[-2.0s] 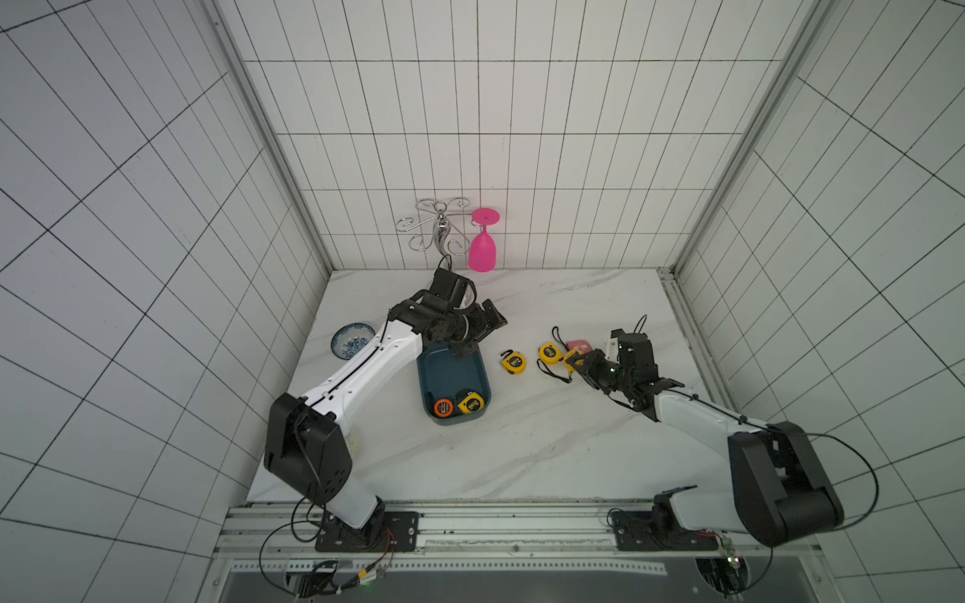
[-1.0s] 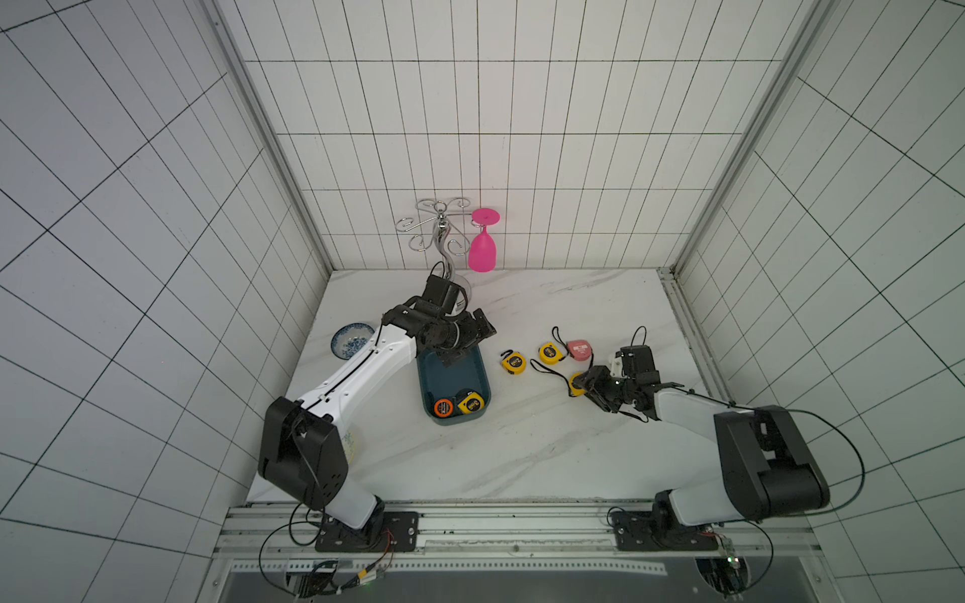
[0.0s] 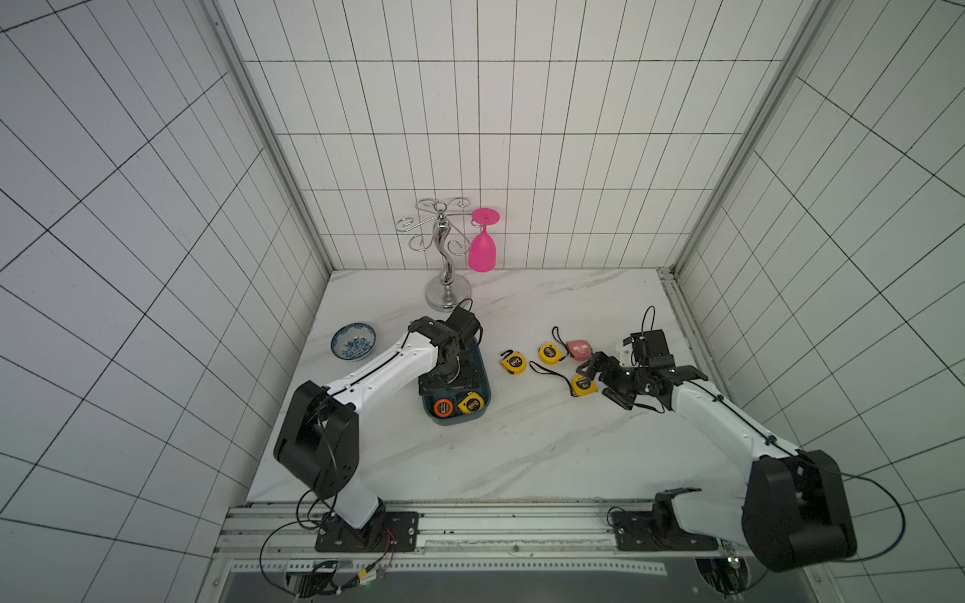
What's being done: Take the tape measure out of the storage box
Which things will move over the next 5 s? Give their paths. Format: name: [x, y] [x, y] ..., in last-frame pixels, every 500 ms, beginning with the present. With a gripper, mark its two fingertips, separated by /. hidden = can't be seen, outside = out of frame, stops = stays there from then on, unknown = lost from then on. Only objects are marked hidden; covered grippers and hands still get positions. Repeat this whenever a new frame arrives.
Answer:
orange and black tape measure: [443, 407] [443, 407] [443, 407] [446, 407] [448, 407] [449, 407] [444, 405] [439, 398] [450, 375] [461, 353] [477, 340]
robot's left gripper: [435, 391]/[471, 388] [431, 401]/[462, 401] [431, 406]/[461, 407] [436, 407]/[463, 407] [435, 406]/[463, 406] [440, 406]/[461, 406] [435, 404]/[456, 403] [427, 397]/[448, 395] [433, 378]/[454, 375] [447, 352]/[467, 346] [474, 333]/[494, 324]
robot's right gripper: [578, 370]/[603, 392] [576, 373]/[601, 395] [575, 376]/[600, 398] [573, 377]/[598, 400] [572, 377]/[597, 399] [572, 377]/[596, 399] [571, 375]/[595, 397] [571, 375]/[595, 397] [570, 374]/[594, 395] [550, 367]/[575, 384] [532, 355]/[555, 366]

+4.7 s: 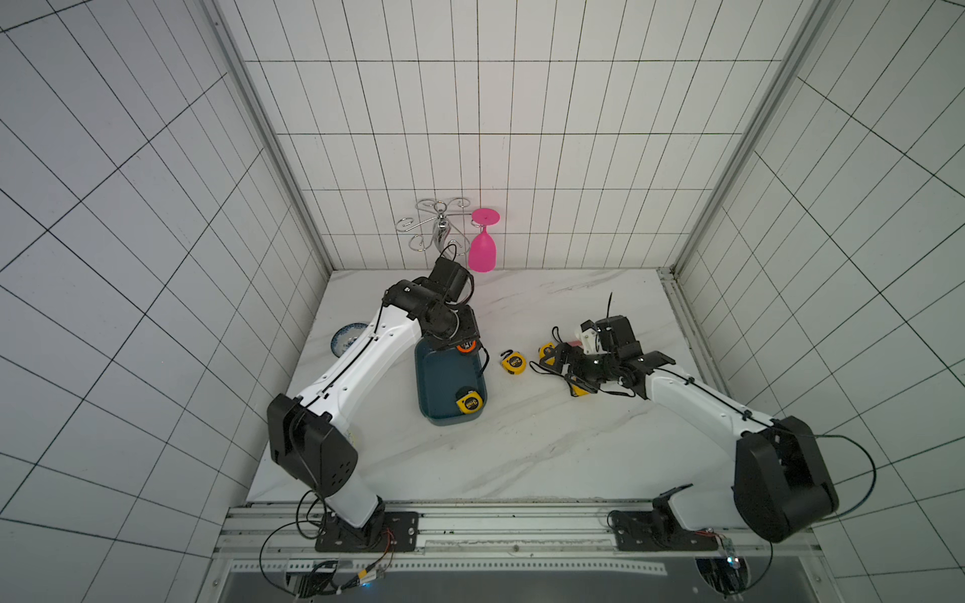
orange and black tape measure: [466, 344] [484, 338] [503, 333] [518, 339] [520, 343] [532, 364] [537, 375] [539, 383] stops
robot's left gripper: [457, 342]/[477, 335] [485, 333]/[505, 323] [499, 332]/[517, 321] [510, 341]/[528, 329] [512, 341]/[529, 330] [471, 355]/[503, 335] [456, 365]/[489, 346] [451, 369]/[485, 353] [446, 375]/[481, 360] [443, 391]/[477, 384] [444, 402]/[475, 402]
robot's right gripper: [540, 363]/[564, 377] [529, 346]/[552, 353] [517, 340]/[539, 343] [510, 340]/[527, 341] [514, 338]/[522, 339] [528, 363]/[536, 368] [533, 377]/[540, 384] [533, 380]/[542, 388] [540, 387]/[563, 403] [549, 385]/[578, 400] [558, 377]/[587, 394]

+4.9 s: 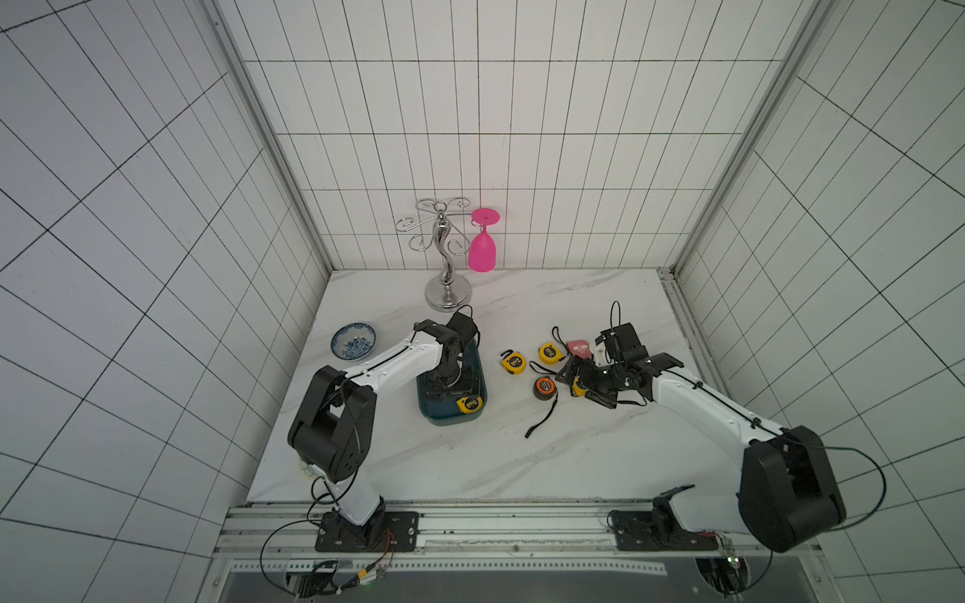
yellow tape measure: [469, 403] [466, 401] [462, 399] [460, 398] [460, 398] [460, 398] [459, 398] [457, 398] [461, 366] [482, 347] [497, 345]
robot's left gripper: [443, 400]/[474, 399] [446, 404]/[475, 406] [435, 398]/[462, 399] [442, 395]/[469, 395] [444, 405]/[473, 396] [448, 400]/[474, 386] [450, 402]/[470, 392] [449, 400]/[469, 391] [452, 369]/[472, 357] [471, 344]/[489, 328] [493, 350]/[509, 333]
robot's right gripper: [557, 378]/[585, 395] [559, 373]/[588, 391] [560, 370]/[588, 389] [561, 369]/[589, 388] [561, 369]/[589, 387] [561, 369]/[589, 387] [560, 367]/[587, 386] [559, 366]/[586, 384] [541, 368]/[568, 382] [516, 362]/[542, 369] [505, 342]/[526, 345]

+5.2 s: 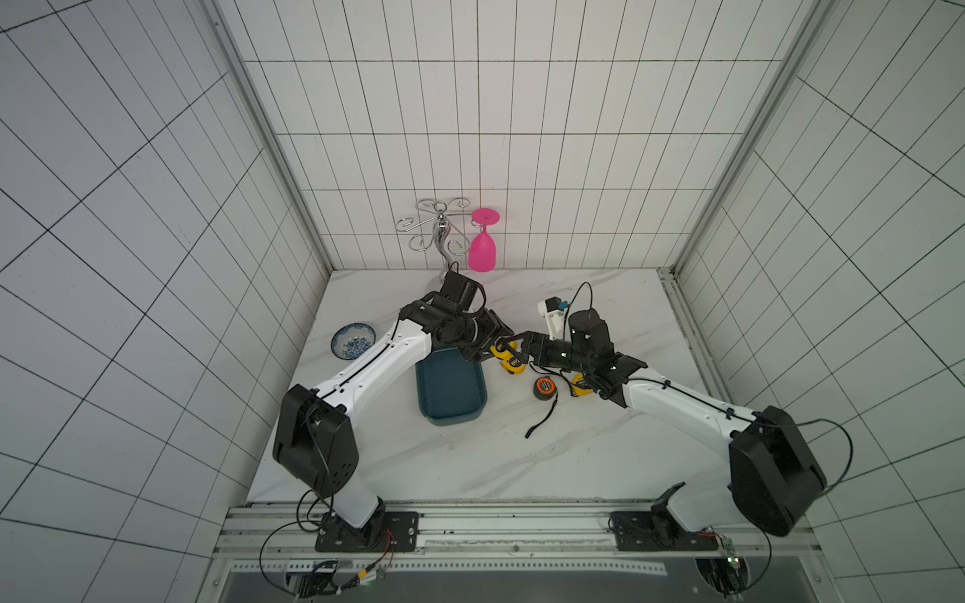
yellow tape measure: [502, 348] [506, 353] [508, 366] [508, 391] [511, 399] stops
robot's left gripper: [497, 351]/[513, 333] [502, 351]/[516, 333] [470, 355]/[496, 329] [448, 365]/[476, 341] [444, 370]/[472, 345] [437, 367]/[466, 343] [403, 363]/[438, 344] [372, 350]/[409, 337] [368, 346]/[404, 337] stops
robot's right gripper: [503, 342]/[521, 345] [506, 341]/[511, 342] [509, 362]/[514, 364] [506, 385]/[512, 388] [509, 393]/[516, 397] [513, 396]/[532, 404] [529, 371]/[557, 380] [590, 341]/[624, 352] [637, 342]/[675, 353] stops

